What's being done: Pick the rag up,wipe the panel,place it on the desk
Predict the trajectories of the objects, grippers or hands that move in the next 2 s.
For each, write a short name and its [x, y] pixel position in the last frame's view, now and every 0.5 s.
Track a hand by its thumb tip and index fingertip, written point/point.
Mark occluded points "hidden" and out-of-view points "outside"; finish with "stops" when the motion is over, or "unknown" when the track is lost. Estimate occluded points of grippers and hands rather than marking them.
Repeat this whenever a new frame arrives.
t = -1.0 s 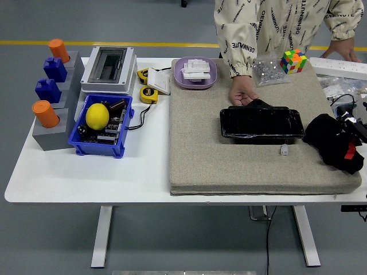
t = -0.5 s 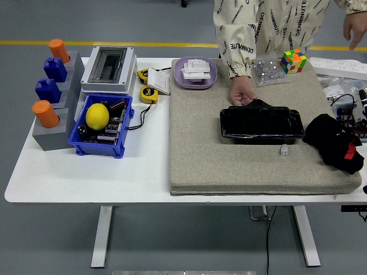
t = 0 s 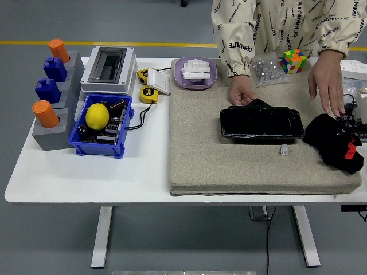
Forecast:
human hand on the right: [312, 99]/[327, 113] [313, 113]/[327, 123] [315, 117]/[320, 126] [320, 87]/[328, 97] [335, 47]/[351, 57]

